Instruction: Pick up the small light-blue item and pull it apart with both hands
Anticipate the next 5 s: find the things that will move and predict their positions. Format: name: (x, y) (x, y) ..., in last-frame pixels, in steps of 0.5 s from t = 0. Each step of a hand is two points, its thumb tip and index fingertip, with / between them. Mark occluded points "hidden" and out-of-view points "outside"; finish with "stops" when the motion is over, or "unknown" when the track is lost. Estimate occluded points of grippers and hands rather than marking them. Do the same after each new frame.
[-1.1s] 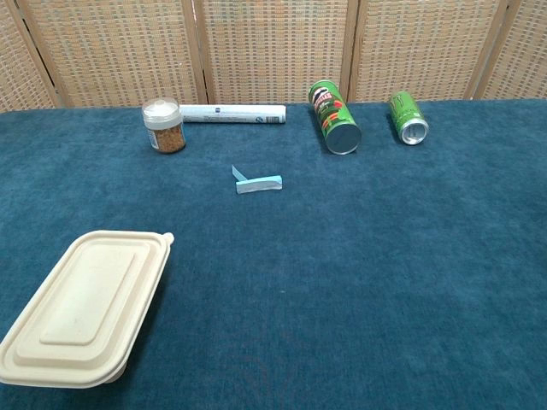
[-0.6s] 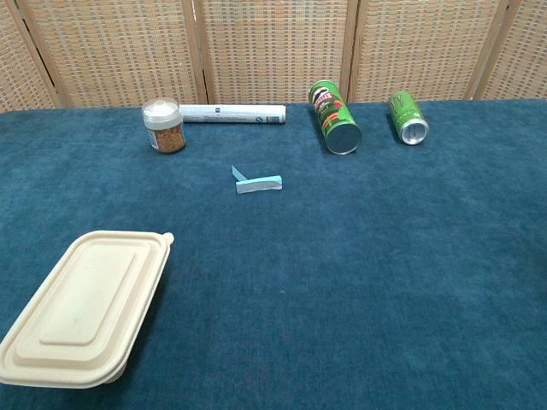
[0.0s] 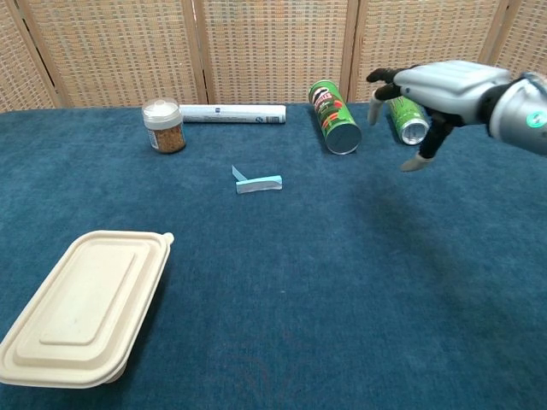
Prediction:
light-blue sticky note pad: (259, 184) (259, 184) (259, 184) (259, 185) (260, 175) (257, 148) (262, 144) (253, 147) (250, 145) (252, 141) (253, 137)
thin light-blue paper strip: (242, 177) (242, 177) (242, 177) (242, 176) (243, 162) (237, 135) (239, 132) (231, 133) (228, 131) (230, 129) (234, 127)
left robot hand: outside outside outside outside outside outside (130, 139)/(162, 83) (185, 125)/(203, 93) (206, 120)/(213, 103) (215, 122)/(218, 110) (224, 121)/(224, 114)
right robot hand: (403, 168)/(372, 123) (293, 190)/(279, 161) (268, 190)/(261, 172) (267, 189)/(262, 177) (270, 177)/(268, 168) (267, 149)/(264, 141) (272, 144)/(269, 137) (266, 147)/(263, 139) (263, 144)/(260, 136) (265, 142)/(262, 134) (266, 140)/(263, 131)

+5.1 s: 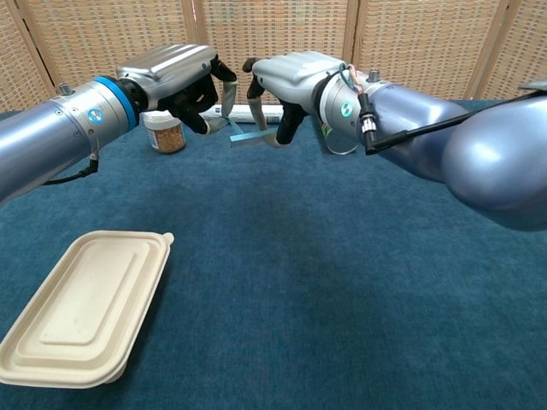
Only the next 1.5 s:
light-blue sticky note pad: (253, 137) (262, 133) (297, 141) (324, 187)
thin light-blue paper strip: (234, 126) (229, 126) (138, 133) (92, 206)
left robot hand: (226, 121)/(225, 115) (215, 126)/(215, 119) (127, 134)/(127, 128) (70, 143)/(97, 67)
right robot hand: (266, 139)/(263, 131) (276, 136)/(273, 127) (307, 141)/(304, 133) (338, 162)/(306, 91)

